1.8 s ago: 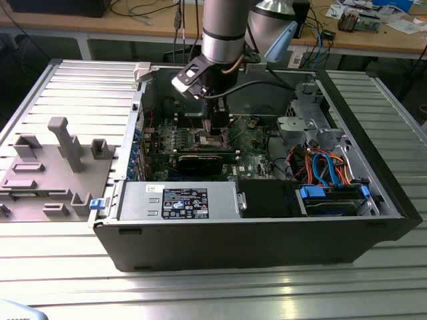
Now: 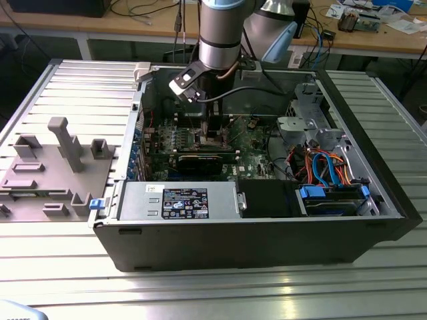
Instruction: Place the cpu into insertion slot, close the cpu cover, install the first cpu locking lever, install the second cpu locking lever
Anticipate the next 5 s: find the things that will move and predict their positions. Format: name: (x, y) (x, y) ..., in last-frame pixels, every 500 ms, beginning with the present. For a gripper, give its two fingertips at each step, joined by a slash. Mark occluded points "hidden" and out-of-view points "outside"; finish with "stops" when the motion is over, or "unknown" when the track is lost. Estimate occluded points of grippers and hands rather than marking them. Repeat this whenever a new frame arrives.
gripper: (211, 136)/(210, 123) (210, 139)/(209, 127) (209, 145)/(208, 132) stops

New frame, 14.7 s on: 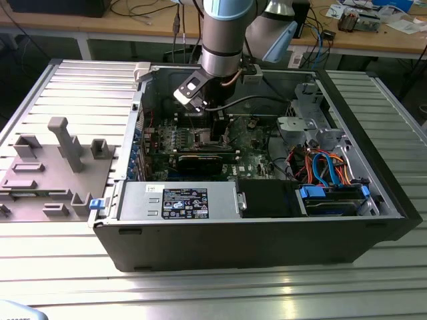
gripper: (214, 140)/(210, 125) (213, 134)/(211, 127) (212, 130)/(212, 129) (212, 129)/(212, 129) (212, 128)/(212, 128) (212, 126)/(212, 126) (213, 124)/(213, 124) (213, 121)/(213, 121) (213, 119)/(213, 118) (214, 114)/(213, 114) (214, 113)/(214, 112)

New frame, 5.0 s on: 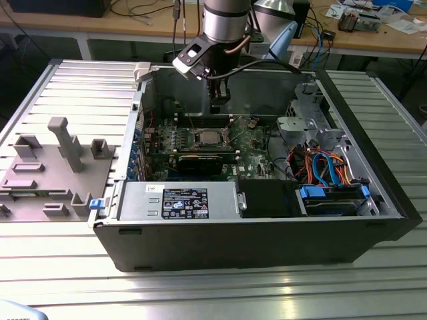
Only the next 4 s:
gripper: (214, 113)/(214, 112) (214, 112)/(214, 112) (215, 113)/(215, 112) (217, 113)/(217, 112) (219, 113)/(219, 112) (220, 113)/(220, 112) (222, 113)/(222, 113) (224, 113)/(224, 113) (226, 113)/(226, 113)

